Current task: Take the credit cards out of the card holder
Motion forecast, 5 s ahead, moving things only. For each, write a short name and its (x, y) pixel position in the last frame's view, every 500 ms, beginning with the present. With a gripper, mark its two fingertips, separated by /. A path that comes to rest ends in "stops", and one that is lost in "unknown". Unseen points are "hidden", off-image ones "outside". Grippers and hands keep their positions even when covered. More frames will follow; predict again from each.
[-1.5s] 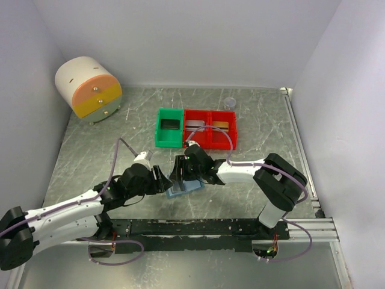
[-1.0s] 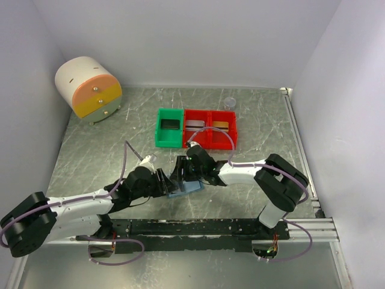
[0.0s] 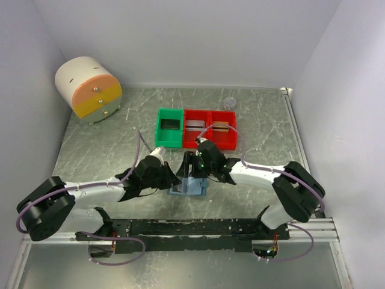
robot's left gripper: (180, 181)/(180, 181) (184, 179)/(189, 178) (188, 182)/(198, 182) (182, 176)/(194, 177) (168, 176)/(183, 174) (175, 178)/(188, 178) (186, 183)/(194, 183) stops
robot's right gripper: (177, 174)/(189, 174) (192, 169)/(204, 170) (209, 171)/(222, 174) (202, 174)/(212, 176) (191, 178)/(196, 179) (197, 176)/(205, 176) (201, 181)/(208, 183) (200, 182)/(205, 187) (202, 179)/(206, 185) (198, 179)/(203, 186) (202, 177)/(206, 184)

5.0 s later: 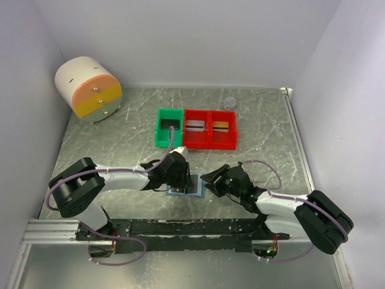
robot's left gripper: (186, 184)/(193, 184) (186, 184)/(193, 184) (186, 184)/(193, 184) (186, 184)/(193, 184) (186, 184)/(193, 184) (186, 184)/(194, 185) (187, 184)/(194, 185) (187, 181)/(197, 183) (169, 184)/(180, 185) (175, 185)/(185, 186) (181, 184)/(190, 184)
robot's right gripper: (202, 176)/(206, 184) (201, 177)/(206, 184) (199, 178)/(204, 186) (204, 169)/(207, 177) (200, 175)/(205, 182) (197, 172)/(202, 180) (200, 165)/(203, 173) (196, 151)/(203, 154) (188, 171)/(194, 171) (199, 178)/(203, 178) (199, 187)/(202, 187)

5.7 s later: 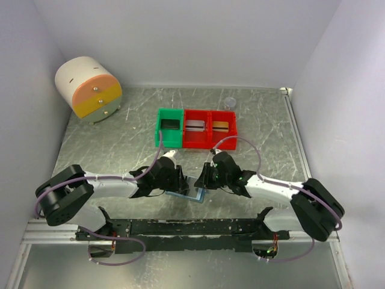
black credit card: (192, 187) (192, 186) (191, 186) (191, 185) (188, 183) (188, 183) (188, 183) (185, 179) (173, 170) (163, 172) (164, 174)
robot's left gripper: (183, 185)/(188, 185) (184, 187)/(189, 187) (186, 187)/(189, 187) (188, 186)/(188, 186) (186, 185)/(186, 185) (185, 186)/(185, 186) (187, 190)/(188, 190) (186, 185)/(186, 185) (172, 173)/(172, 173) (162, 176)/(162, 176) (163, 178)/(163, 178)
robot's right gripper: (195, 185)/(197, 185) (196, 187)/(197, 188) (196, 187)/(198, 187) (196, 187)/(198, 187) (198, 187)/(200, 188) (191, 183)/(194, 184) (193, 186)/(196, 186) (195, 185)/(199, 186) (200, 178)/(211, 180) (194, 178)/(203, 180) (201, 154)/(214, 155)

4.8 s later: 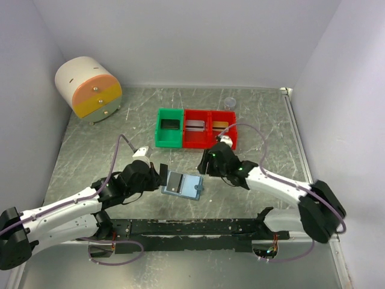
black credit card: (163, 175) (167, 173) (173, 172) (175, 168) (178, 167) (178, 168) (179, 167) (184, 159) (187, 146) (175, 135) hidden
robot's left gripper: (163, 179)/(163, 179) (167, 177)/(167, 177) (173, 176)/(173, 176) (177, 173)/(177, 173) (178, 172)/(178, 172) (177, 173)/(177, 173) (179, 173)/(179, 173) (175, 171)/(178, 171) (139, 155)/(159, 153) (104, 148)/(124, 143) (105, 149)/(125, 145)
robot's right gripper: (199, 167)/(210, 168) (200, 143)/(217, 144) (183, 163)/(192, 161) (182, 162)/(185, 161) (181, 164)/(182, 163) (181, 163)/(181, 163) (182, 166)/(181, 166) (183, 163)/(183, 163) (190, 147)/(190, 146) (176, 134)/(176, 134) (170, 124)/(170, 123)

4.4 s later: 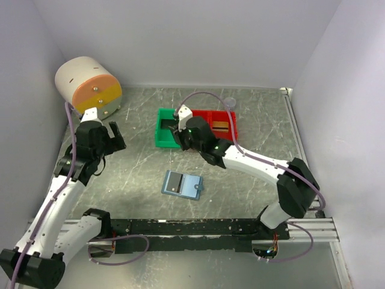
black credit card: (175, 135) hidden hidden hidden hidden hidden hidden hidden hidden (170, 124) (170, 124)
robot's left gripper: (102, 145)/(123, 139) (104, 150)/(124, 144) (104, 147)/(124, 143) (106, 147)/(126, 144) (105, 147)/(125, 144) (105, 147)/(125, 144) (105, 147)/(125, 144) (106, 147)/(126, 144) (107, 147)/(127, 144) (115, 146)/(134, 146) (119, 146)/(137, 146)
robot's right gripper: (176, 137)/(177, 136) (171, 125)/(171, 125) (166, 122)/(167, 121) (167, 122)/(167, 122) (169, 122)/(170, 121) (170, 120)/(170, 119) (170, 122)/(171, 120) (167, 125)/(170, 118) (162, 115)/(168, 107) (177, 129)/(190, 124) (181, 145)/(193, 144)

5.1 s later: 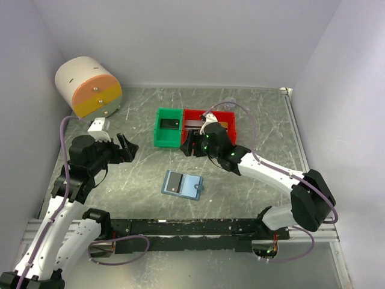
robot's left gripper: (119, 146)/(137, 146) (123, 149)/(140, 148) (150, 160)/(163, 161) (167, 176)/(175, 176) (170, 181)/(173, 181) (165, 181)/(169, 181) (167, 180)/(170, 181) (169, 183)/(171, 183) (167, 184)/(169, 185) (168, 180)/(172, 181) (174, 183)/(176, 183)
robot's right gripper: (181, 147)/(192, 146) (182, 167)/(191, 165) (186, 175)/(192, 174) (185, 176)/(189, 175) (178, 183)/(180, 183) (179, 178)/(182, 179) (179, 178)/(181, 178) (180, 177)/(180, 177) (182, 179)/(183, 179) stops

